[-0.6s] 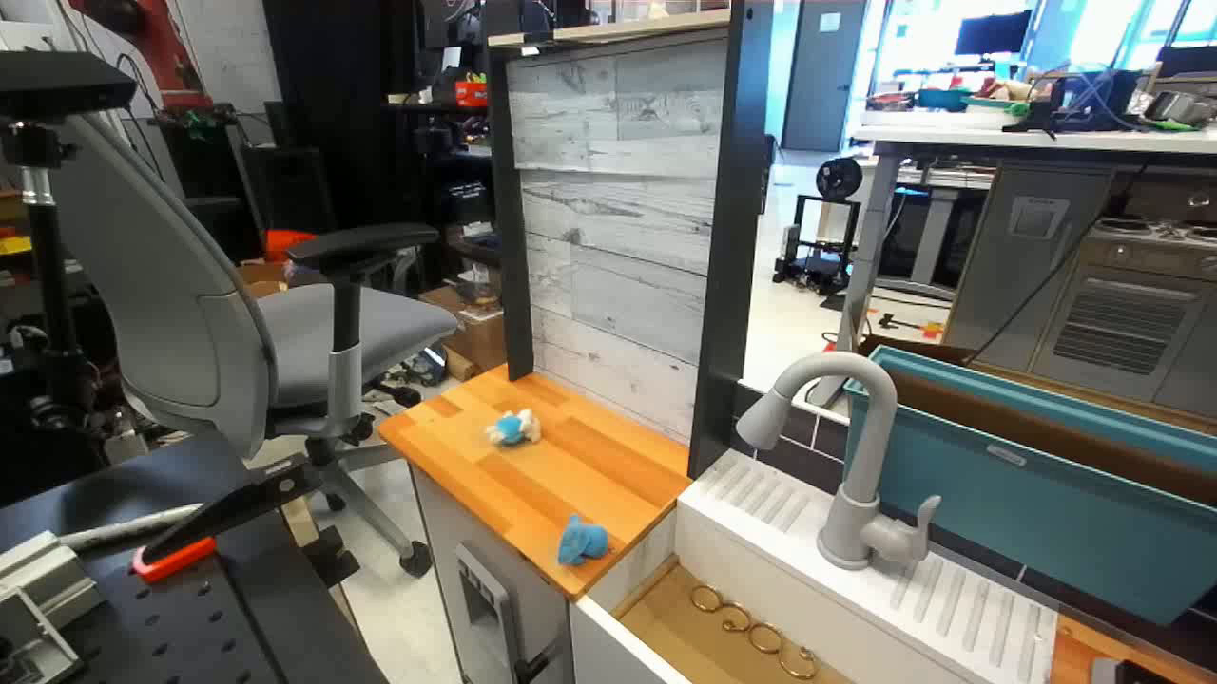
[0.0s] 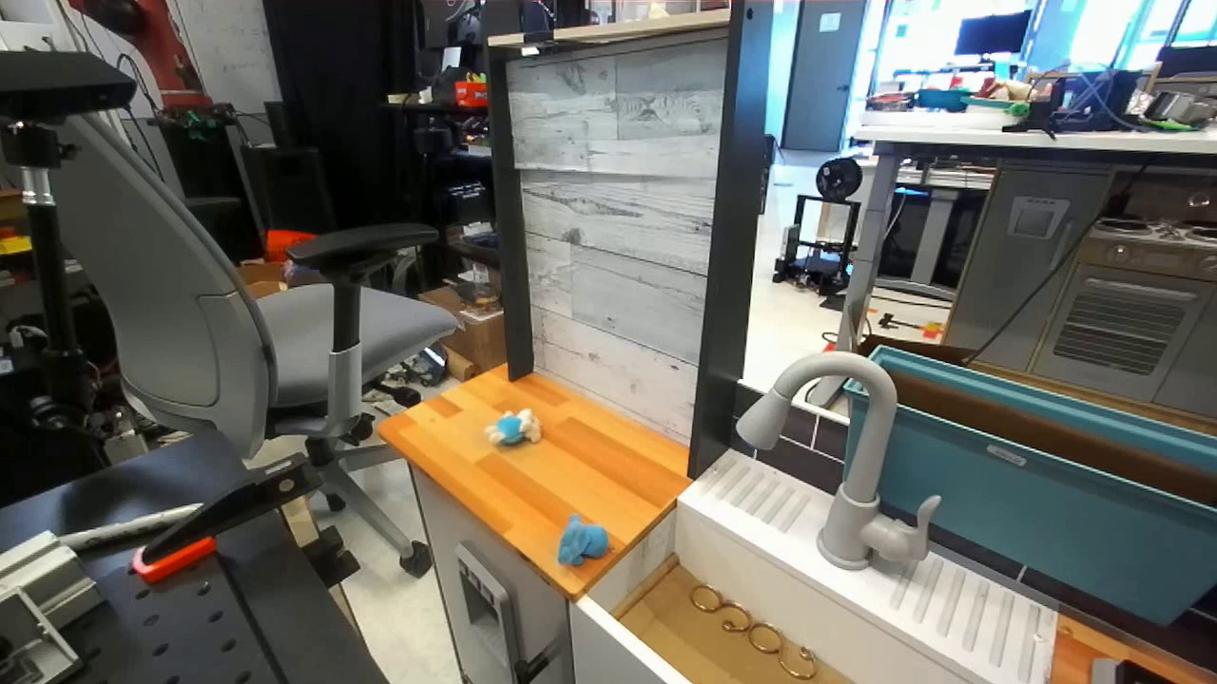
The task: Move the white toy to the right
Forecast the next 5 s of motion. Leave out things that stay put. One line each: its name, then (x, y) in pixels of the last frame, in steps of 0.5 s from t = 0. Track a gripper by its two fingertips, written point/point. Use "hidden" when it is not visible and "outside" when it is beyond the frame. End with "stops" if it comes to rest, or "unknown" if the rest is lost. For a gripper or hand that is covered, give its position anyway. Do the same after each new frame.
gripper: outside outside outside outside (426, 93)/(368, 106) (458, 241)/(406, 236) (488, 354)/(442, 335) (499, 412)/(459, 389) (524, 433)/(486, 408) (533, 443)/(495, 419) (525, 441)/(503, 428)

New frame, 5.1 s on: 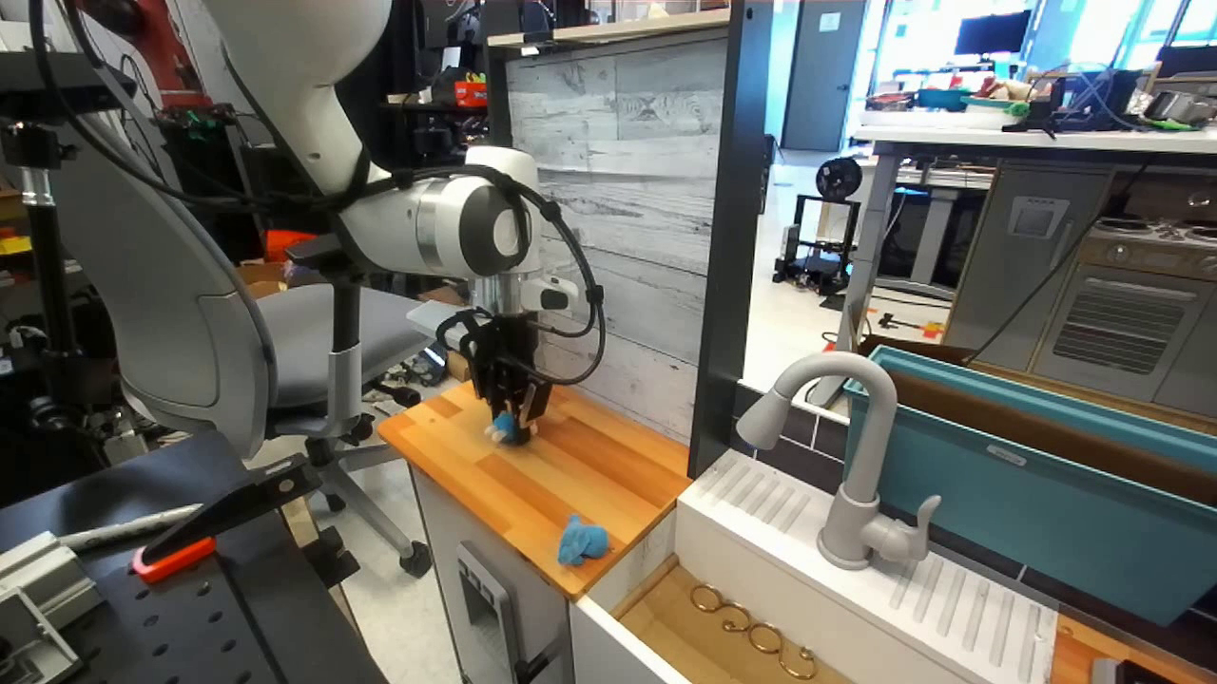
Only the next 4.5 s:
white and blue plush toy: (512, 427) (510, 393) (515, 369) (543, 386) (570, 420) (588, 452) (590, 457) stops
gripper: (523, 439)/(504, 428) (513, 411)/(508, 409) (519, 372)/(513, 370) (551, 396)/(545, 394) (583, 430)/(577, 427) (593, 463)/(587, 460) (591, 496)/(584, 493) (600, 454)/(571, 441) (564, 399)/(518, 383) (507, 343)/(460, 330)

